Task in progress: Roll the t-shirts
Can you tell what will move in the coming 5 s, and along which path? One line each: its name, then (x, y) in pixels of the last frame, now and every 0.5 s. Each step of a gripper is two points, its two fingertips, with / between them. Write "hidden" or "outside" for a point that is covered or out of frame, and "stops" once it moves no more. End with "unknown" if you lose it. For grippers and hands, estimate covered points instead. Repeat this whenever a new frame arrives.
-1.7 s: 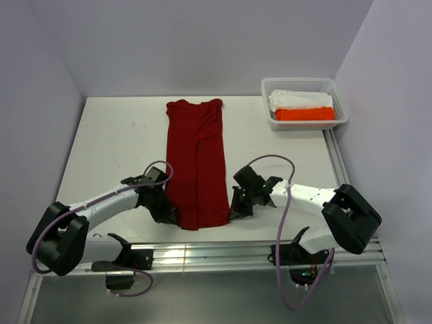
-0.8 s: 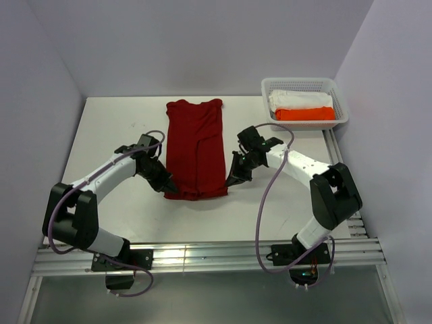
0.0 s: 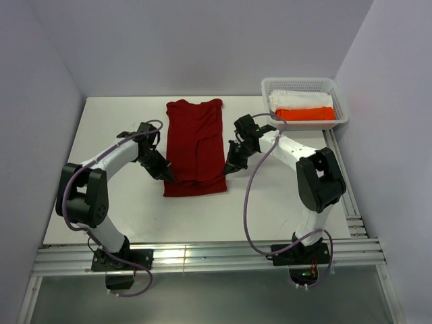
robot's left gripper: (174, 180)/(174, 180) (175, 179)/(175, 179) (169, 175)/(182, 162) (168, 168)/(178, 156) (161, 198)/(176, 184) (163, 200)/(176, 188) (164, 197)/(174, 186) (167, 192)/(171, 187) (168, 190)/(168, 190) (172, 198)/(173, 198) (172, 205)/(172, 205)
robot's right gripper: (223, 174)/(223, 174) (223, 173)/(223, 173) (219, 165)/(225, 168) (219, 161)/(223, 163) (224, 184)/(233, 188) (218, 187)/(228, 193) (219, 187)/(225, 192) (220, 187)/(223, 190) (221, 189)/(221, 189) (226, 196)/(226, 196) (228, 193)/(228, 193)

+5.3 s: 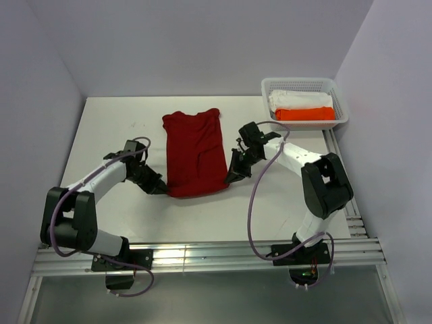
robot's left gripper: (169, 192)/(170, 191) (169, 178)/(169, 178) (167, 171)/(167, 170) (168, 169)/(168, 168) (164, 166)/(174, 151) (170, 156)/(178, 145) (190, 172)/(196, 165) (182, 176)/(186, 168) (180, 164)/(185, 155) (178, 168)/(183, 159) (174, 152)/(180, 142)
robot's right gripper: (225, 183)/(225, 183) (225, 173)/(225, 173) (221, 166)/(221, 166) (221, 165)/(221, 165) (218, 154)/(223, 157) (214, 151)/(214, 152) (198, 170)/(198, 170) (204, 175)/(204, 175) (208, 167)/(208, 167) (211, 164)/(211, 164) (217, 161)/(219, 163)

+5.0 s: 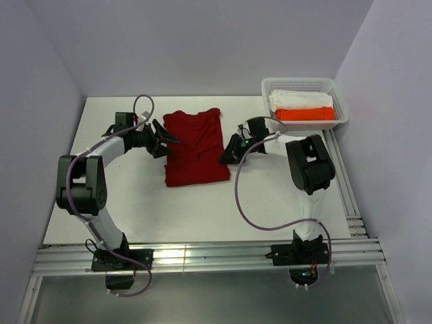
dark red t-shirt: (195, 148) (195, 148) (195, 148) (195, 148) (195, 148) (195, 150) (197, 158) (202, 171) (202, 167) (202, 164) (202, 161)
robot's left gripper: (174, 152)/(179, 142) (165, 189)/(176, 174) (167, 192)/(177, 177) (170, 188)/(177, 175) (169, 186)/(172, 181) (170, 182)/(170, 182) (171, 196)/(171, 196) (173, 208)/(173, 208) (175, 194)/(175, 194) (174, 175)/(174, 175) (175, 173)/(175, 173)
robot's right gripper: (218, 160)/(220, 162) (226, 174)/(236, 181) (223, 171)/(231, 181) (222, 171)/(228, 178) (224, 175)/(225, 175) (225, 174)/(225, 175) (229, 185)/(229, 186) (238, 198)/(238, 198) (235, 187)/(235, 187) (232, 171)/(233, 172) (232, 167)/(233, 168)

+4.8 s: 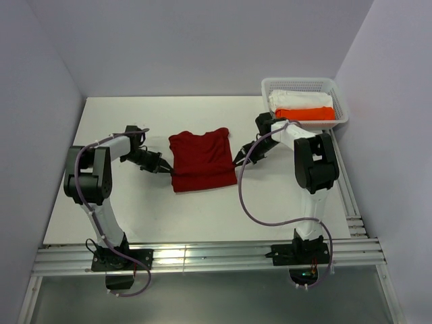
robot's left gripper: (175, 172)/(175, 172) (175, 173)/(176, 170) (167, 166)/(175, 147) (194, 161)/(194, 160) (195, 171)/(195, 171) (181, 159)/(181, 159) (173, 161)/(177, 155) (169, 196)/(177, 185) (169, 193)/(177, 181) (172, 190)/(180, 179) (174, 192)/(181, 183)
robot's right gripper: (232, 166)/(233, 167) (231, 162)/(237, 172) (241, 148)/(245, 155) (220, 163)/(220, 163) (212, 166)/(212, 166) (214, 155)/(214, 155) (221, 152)/(225, 157) (229, 178)/(238, 187) (230, 177)/(237, 185) (231, 180)/(233, 182) (232, 181)/(232, 181)

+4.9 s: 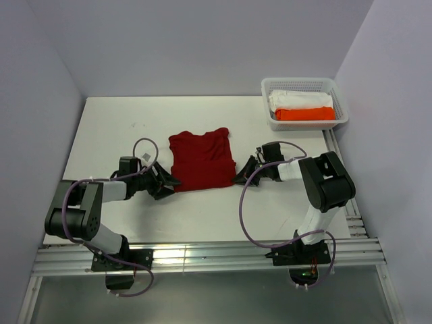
dark red t-shirt: (202, 161) (202, 161) (203, 168) (207, 182) (211, 186) (213, 177) (214, 167) (213, 164) (213, 160) (213, 156) (212, 153)
robot's left gripper: (174, 192)/(180, 182) (179, 188)/(180, 186) (181, 191)/(181, 191) (182, 207)/(182, 207) (183, 210)/(183, 210) (187, 194)/(187, 194) (185, 172)/(185, 172) (185, 170)/(185, 170) (186, 162)/(186, 162) (185, 154)/(185, 154) (186, 145)/(186, 145)
robot's right gripper: (232, 181)/(232, 181) (232, 180)/(232, 180) (233, 183)/(233, 183) (240, 202)/(240, 202) (244, 209)/(244, 209) (245, 196)/(245, 196) (243, 183)/(243, 183) (242, 178)/(242, 178) (243, 166)/(243, 166) (241, 159)/(241, 159) (240, 152)/(240, 152)

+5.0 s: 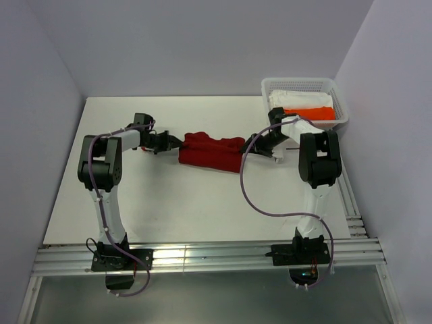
dark red t-shirt: (212, 153) (212, 152) (213, 152) (212, 152) (212, 152) (212, 151) (212, 150) (213, 161) (215, 184) stops
robot's left gripper: (186, 145)/(186, 145) (187, 144)/(187, 140) (186, 147)/(186, 131) (177, 136)/(181, 116) (188, 147)/(191, 141) (194, 141)/(197, 136) (197, 146)/(199, 143) (195, 151)/(197, 148) (191, 182)/(196, 178) (176, 177)/(189, 165) (175, 186)/(189, 175)
robot's right gripper: (240, 152)/(240, 152) (241, 156)/(241, 156) (247, 140)/(247, 156) (250, 137)/(253, 145) (220, 150)/(220, 150) (213, 148)/(213, 148) (214, 145)/(214, 145) (218, 150)/(218, 150) (222, 175)/(223, 176) (236, 162)/(251, 172) (240, 186)/(255, 195)

